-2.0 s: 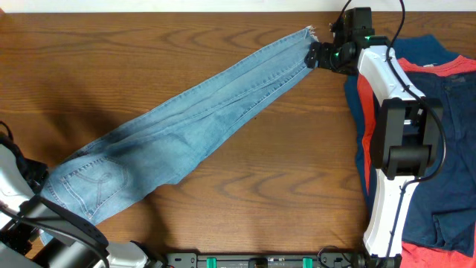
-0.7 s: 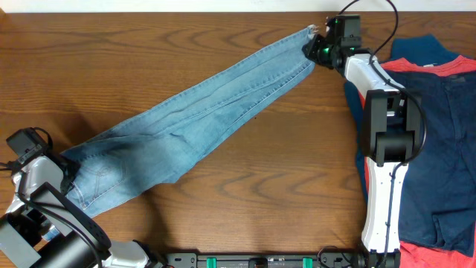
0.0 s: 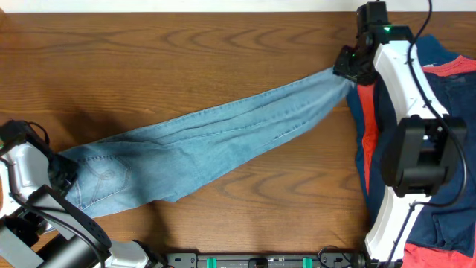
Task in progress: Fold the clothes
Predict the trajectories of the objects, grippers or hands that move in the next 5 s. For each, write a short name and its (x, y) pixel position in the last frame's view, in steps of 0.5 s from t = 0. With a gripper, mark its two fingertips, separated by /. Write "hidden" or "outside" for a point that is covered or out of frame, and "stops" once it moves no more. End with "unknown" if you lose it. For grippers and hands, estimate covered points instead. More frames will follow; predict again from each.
robot's left gripper: (64, 193)/(68, 188) (67, 199)/(67, 198) (35, 165)/(35, 164) (45, 156)/(46, 155) (64, 156)/(66, 154) (70, 158)/(72, 156) stops
robot's right gripper: (337, 71)/(355, 79) (332, 86)/(344, 90) (316, 110)/(333, 112) (319, 112)/(332, 114) (323, 117)/(330, 119) (321, 112)/(334, 116) (342, 108)/(348, 111) (333, 107)/(343, 112) (336, 113)/(336, 113) (345, 109)/(345, 109) (346, 94)/(346, 94)

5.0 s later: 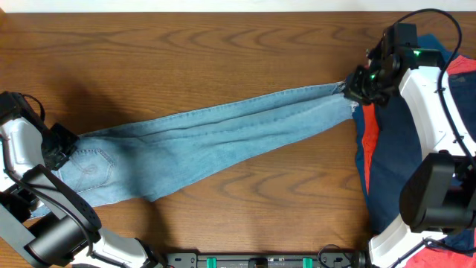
robot's left gripper: (68, 157)/(71, 154) (68, 157)/(71, 154) (68, 157)/(71, 154) (68, 157)/(71, 154) (68, 158)/(72, 153) (62, 149)/(68, 143) (56, 145)/(65, 134) (57, 147)/(67, 135) stops
robot's right gripper: (346, 94)/(346, 94) (328, 83)/(348, 95) (331, 113)/(331, 113) (315, 75)/(317, 75) (322, 96)/(330, 99) (332, 96)/(350, 100) (330, 104)/(349, 109) (327, 108)/(348, 113) (326, 107)/(347, 113) (315, 102)/(337, 105) (307, 100)/(331, 103)

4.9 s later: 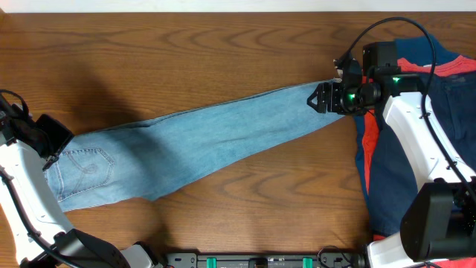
light blue jeans: (177, 150) (177, 150) (177, 150) (177, 150) (177, 150) (209, 137) (262, 120) (243, 123) (225, 127) stops
robot's left gripper: (55, 149)/(67, 134) (58, 148)/(71, 133) (72, 142)/(90, 128) (73, 143)/(91, 129) (73, 143)/(91, 129) (75, 142)/(93, 128) (79, 141)/(96, 127) (78, 141)/(96, 127) (58, 131)/(76, 115) (59, 133)/(77, 117) (70, 137)/(88, 122)
robot's right gripper: (308, 100)/(331, 103) (311, 91)/(334, 92) (314, 104)/(332, 107) (329, 112)/(348, 118) (329, 99)/(337, 103) (357, 82)/(357, 82) (415, 49)/(415, 49) (248, 64)/(248, 64) (175, 114)/(175, 114) (145, 137)/(163, 128) (216, 117)/(230, 114)

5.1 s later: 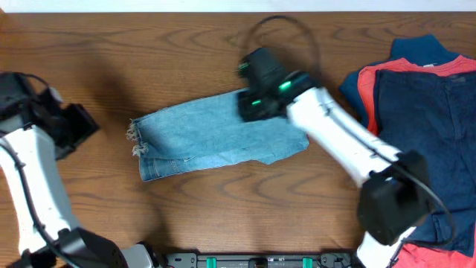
light blue jeans: (222, 130) (222, 130) (228, 131) (231, 131) (231, 131) (231, 131) (231, 134) (190, 105) (188, 112) (189, 116) (191, 119)
robot's left gripper: (84, 140)/(102, 125) (149, 130)/(161, 127) (147, 147)/(162, 144) (129, 136)/(157, 129) (138, 151)/(167, 143) (161, 150)/(177, 143) (169, 154)/(170, 153) (141, 109)/(143, 109) (144, 121)/(146, 120) (120, 141)/(122, 140) (121, 145)/(123, 144)
robot's right gripper: (247, 113)/(254, 113) (280, 146)/(284, 146) (294, 142)/(297, 143) (291, 129)/(297, 129) (282, 137)/(287, 137) (282, 137)/(286, 137) (283, 140)/(286, 141) (297, 120)/(301, 121) (300, 119)/(304, 119) (262, 94)/(263, 93) (234, 112)/(234, 112)

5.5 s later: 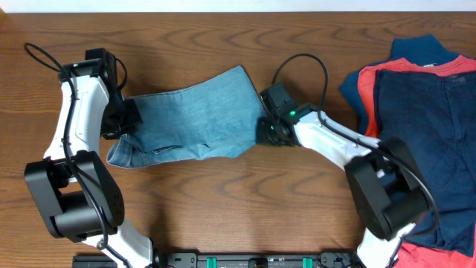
light blue jeans: (193, 122) (193, 122) (193, 121) (193, 123) (203, 138) (212, 139) (218, 136) (226, 135) (241, 135) (253, 134) (255, 134)
robot's left gripper: (124, 136)/(129, 134) (122, 136)/(127, 134) (122, 136)/(127, 134) (122, 136)/(127, 134) (136, 142)/(140, 141) (138, 140)/(142, 138) (152, 137)/(155, 136) (186, 117)/(189, 117) (220, 112)/(223, 111) (225, 113)/(227, 112) (227, 114)/(229, 114)
robot's right gripper: (265, 139)/(265, 139) (257, 96)/(257, 96) (261, 102)/(277, 103) (257, 122)/(257, 122) (280, 155)/(287, 156) (274, 106)/(278, 106) (220, 146)/(220, 146) (216, 149)/(216, 149) (215, 149)/(220, 150) (278, 128)/(282, 129) (291, 151)/(291, 151)

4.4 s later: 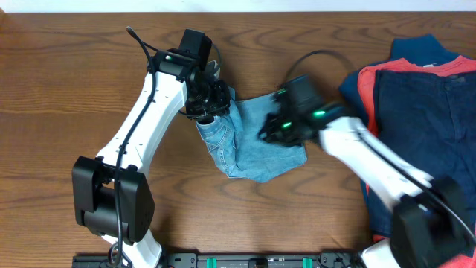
light blue jeans: (253, 134) (253, 134) (262, 135) (269, 136) (274, 136) (274, 136) (279, 138) (281, 139) (280, 140) (280, 141) (278, 145)
robot's left gripper: (224, 112)/(227, 112) (225, 114)/(227, 113) (257, 116)/(260, 116) (244, 111)/(265, 110) (218, 113)/(234, 112) (225, 132)/(237, 131) (234, 143)/(250, 143) (258, 103)/(259, 103) (251, 113)/(256, 114) (239, 117)/(247, 118) (248, 172)/(249, 172)
robot's right gripper: (261, 134)/(267, 136) (291, 146)/(292, 146) (288, 151)/(288, 151) (292, 160)/(300, 162) (311, 128)/(330, 128) (292, 147)/(295, 147) (296, 149)/(306, 150) (300, 121)/(304, 122) (297, 137)/(300, 137) (303, 143)/(313, 144) (302, 157)/(304, 157)

